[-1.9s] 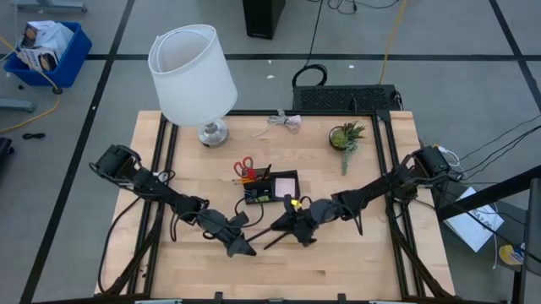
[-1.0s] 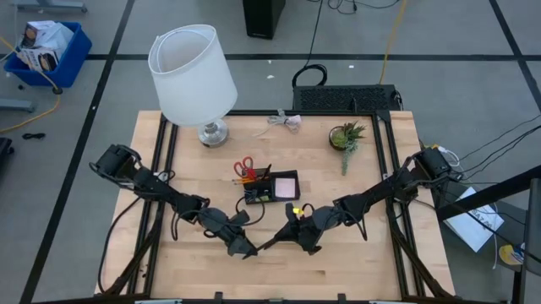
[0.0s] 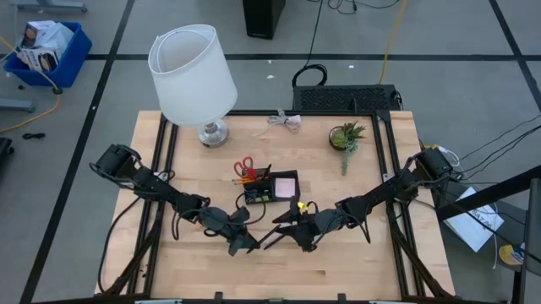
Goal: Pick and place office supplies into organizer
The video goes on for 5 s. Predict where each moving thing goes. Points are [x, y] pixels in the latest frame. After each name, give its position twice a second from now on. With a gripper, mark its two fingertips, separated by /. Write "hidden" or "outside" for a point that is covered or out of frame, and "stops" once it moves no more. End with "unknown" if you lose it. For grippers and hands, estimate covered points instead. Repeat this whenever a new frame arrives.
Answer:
black pen: [264, 239] [267, 232] [270, 227] [271, 225] [271, 225] [272, 224] [272, 222] [273, 219] [274, 218] [275, 214] [273, 194]
robot's left gripper: [259, 247]/[259, 248] [262, 241]/[262, 242] [267, 235]/[267, 236] [269, 230]/[269, 232] [269, 230]/[269, 232] [269, 230]/[269, 232] [270, 227]/[269, 231] [267, 224]/[265, 236] [266, 225]/[265, 240] [256, 216]/[256, 232] [242, 205]/[239, 225]
robot's right gripper: [274, 229]/[272, 221] [288, 222]/[287, 212] [304, 213]/[302, 203] [291, 222]/[287, 212] [285, 221]/[282, 211] [278, 220]/[276, 211] [277, 214]/[276, 212] [277, 212]/[276, 210] [277, 214]/[277, 212] [277, 214]/[277, 213] [274, 192]/[275, 190]

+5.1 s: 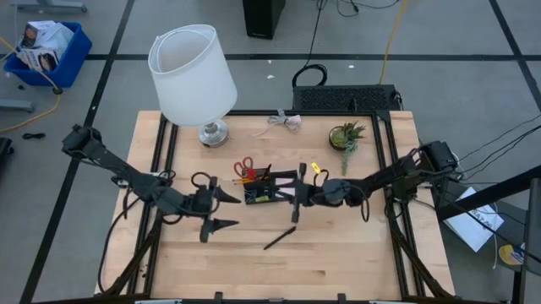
black pen: [273, 189] [265, 179] [261, 179] stops
robot's right gripper: [272, 189]/[272, 187] [265, 176]/[265, 174] [262, 179]/[263, 176] [260, 189]/[261, 175] [266, 178]/[268, 169] [269, 176]/[270, 172] [274, 182]/[276, 179] [290, 230]/[287, 220] [299, 229]/[296, 217] stops

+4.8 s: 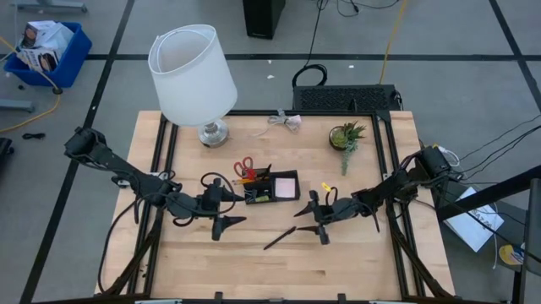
robot's right gripper: [296, 228]/[293, 216] [296, 228]/[294, 217] [298, 231]/[295, 219] [297, 233]/[295, 222] [294, 240]/[290, 229] [294, 245]/[290, 234] [292, 236]/[289, 225] [290, 241]/[286, 231] [289, 238]/[287, 233] [288, 238]/[286, 235] [287, 232]/[286, 229]

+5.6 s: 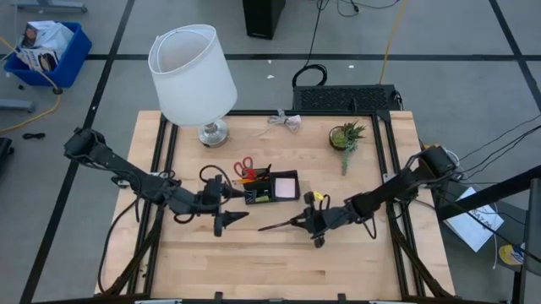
black pen: [276, 225] [278, 221] [278, 221] [278, 221] [274, 213] [270, 202] [268, 187] [267, 180] [263, 178] [260, 177] [259, 177]
robot's right gripper: [291, 223]/[290, 221] [292, 220]/[292, 217] [292, 220]/[292, 217] [292, 220]/[292, 217] [288, 220]/[287, 217] [284, 202]/[283, 200] [288, 180]/[287, 179] [287, 174]/[286, 173] [282, 176]/[280, 176] [273, 177]/[269, 176] [281, 184]/[285, 175]

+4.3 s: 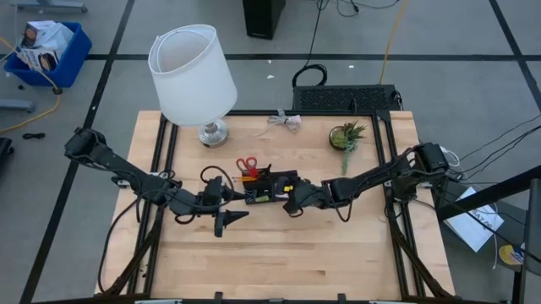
robot's left gripper: [248, 197]/[249, 212] [247, 197]/[249, 212] [248, 196]/[249, 211] [246, 198]/[248, 214] [249, 203]/[250, 219] [234, 200]/[232, 216] [227, 191]/[225, 207] [215, 182]/[213, 198] [213, 182]/[211, 197] [209, 186]/[207, 202] [209, 189]/[207, 205]
robot's right gripper: [275, 177]/[272, 177] [277, 167]/[279, 160] [285, 223]/[285, 212] [300, 245]/[296, 233] [308, 231]/[305, 220] [321, 219]/[318, 208] [325, 207]/[322, 196] [335, 200]/[332, 188] [336, 196]/[334, 185] stops

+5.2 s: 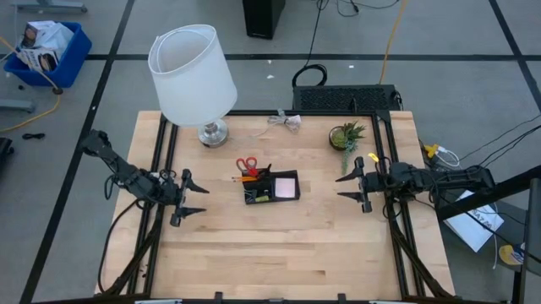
robot's left gripper: [210, 193]/[206, 209] [213, 188]/[210, 203] [214, 183]/[213, 198] stops

